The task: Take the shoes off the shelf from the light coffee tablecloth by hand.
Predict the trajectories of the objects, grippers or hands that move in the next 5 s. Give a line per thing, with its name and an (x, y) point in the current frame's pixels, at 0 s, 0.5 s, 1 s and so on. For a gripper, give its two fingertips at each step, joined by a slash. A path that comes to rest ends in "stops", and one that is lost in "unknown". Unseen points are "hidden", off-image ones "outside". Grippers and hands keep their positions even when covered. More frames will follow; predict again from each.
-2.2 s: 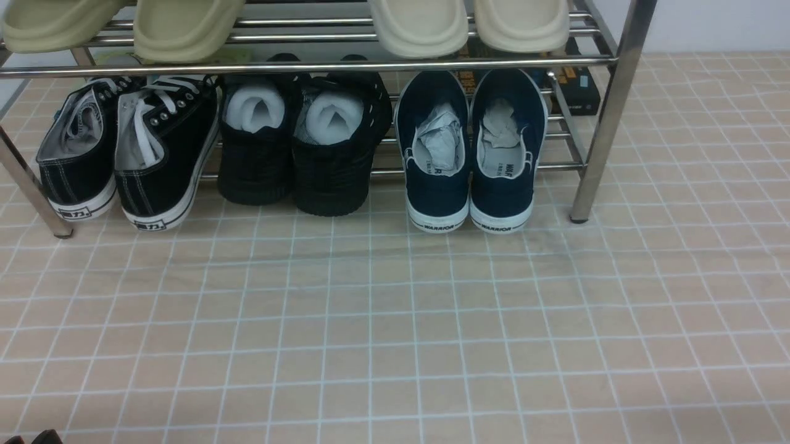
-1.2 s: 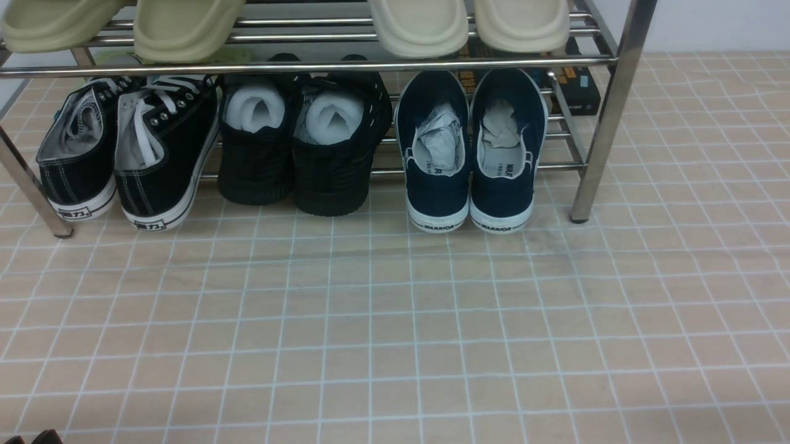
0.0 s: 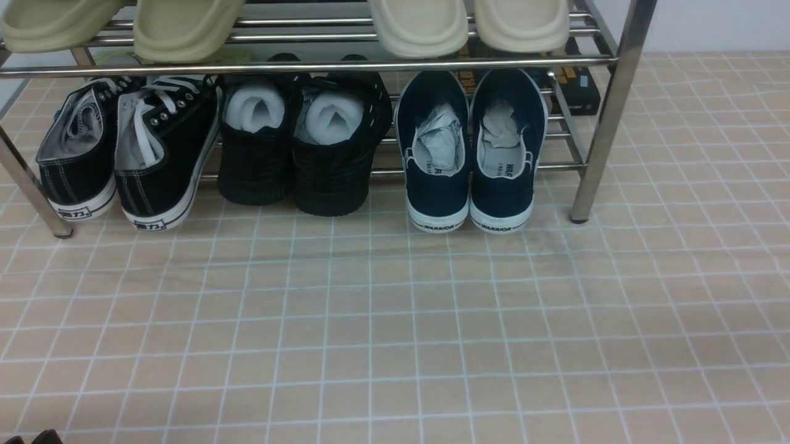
navy slip-on shoe: (433, 150) (433, 150) (433, 150) (433, 150) (434, 149) (435, 147) (441, 137) (447, 146) (447, 136) (449, 201) (452, 266)
robot's right gripper: outside (683, 325)/(684, 325) (498, 242)/(499, 241) (429, 168)/(438, 165) (392, 156)/(424, 145) (400, 176)/(417, 170) (419, 143)/(423, 142) (416, 140)/(421, 138) (420, 150)/(425, 146) (458, 344)/(464, 338) (438, 350)/(444, 346)

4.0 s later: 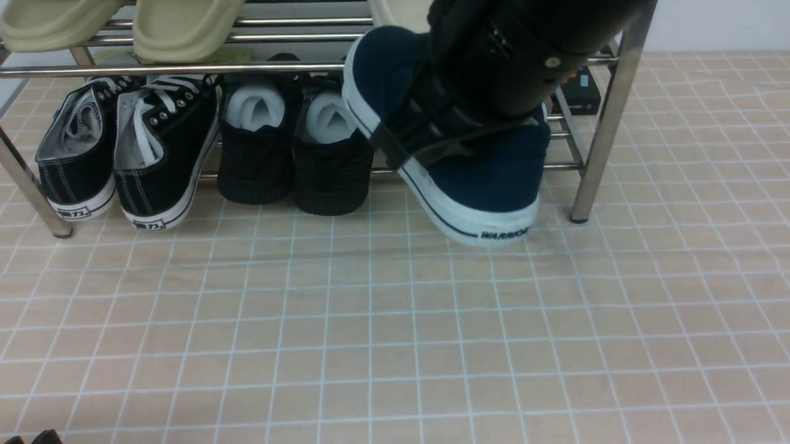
navy slip-on shoe: (447, 136) (449, 201) (452, 266) (454, 331) (477, 306) (500, 279) (467, 314) (451, 331) (461, 338) (467, 342) (467, 342)
robot's right gripper: (420, 150)/(425, 146) (458, 344)/(464, 338) (438, 350)/(444, 346) (423, 345)/(429, 343) (435, 333)/(444, 330) (459, 280)/(470, 277) (429, 318)/(436, 315) (422, 329)/(428, 326) (422, 342)/(431, 337) (430, 335)/(464, 314) (518, 203)/(518, 203)

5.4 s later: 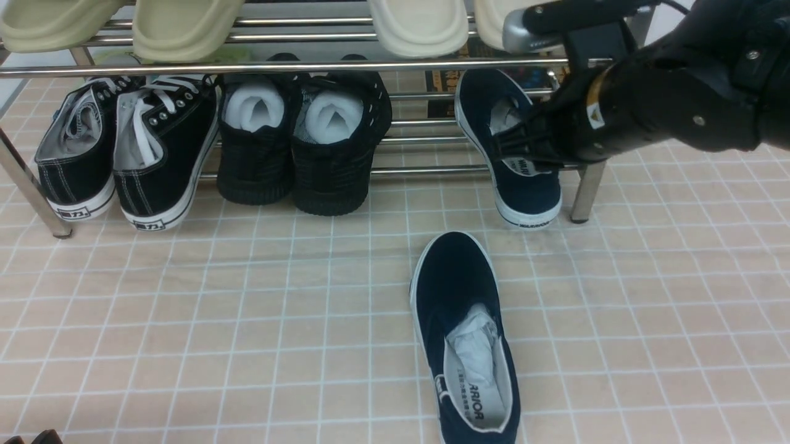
navy slip-on shoe: (510, 148) (511, 147) (512, 147) (536, 151) (570, 241) (574, 278) (570, 297) (563, 307) (550, 324) stops
robot's right gripper: (526, 149)/(560, 141) (483, 172)/(518, 159) (480, 192)/(506, 179) (509, 173)/(512, 172) (560, 252)/(564, 250) (548, 325)/(551, 323) (553, 316)/(556, 315) (545, 333)/(550, 331) (518, 358)/(544, 348) (534, 313)/(551, 302) (721, 257)/(721, 257)

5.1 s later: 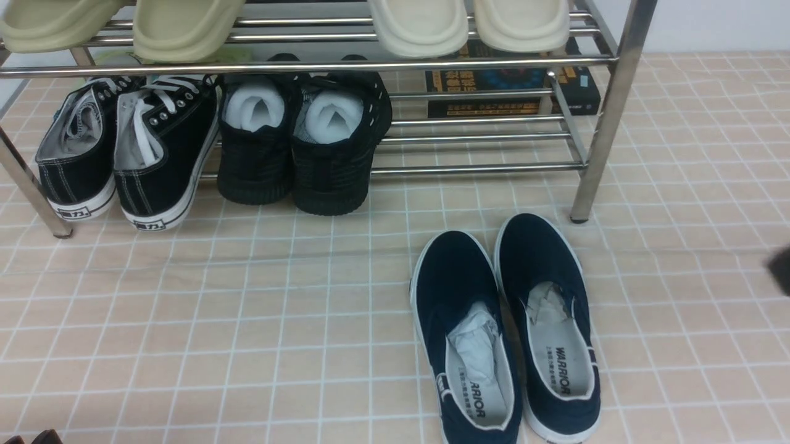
robot's right gripper: (780, 274)/(780, 274) outside outside outside (788, 312)/(789, 310) outside outside outside stops

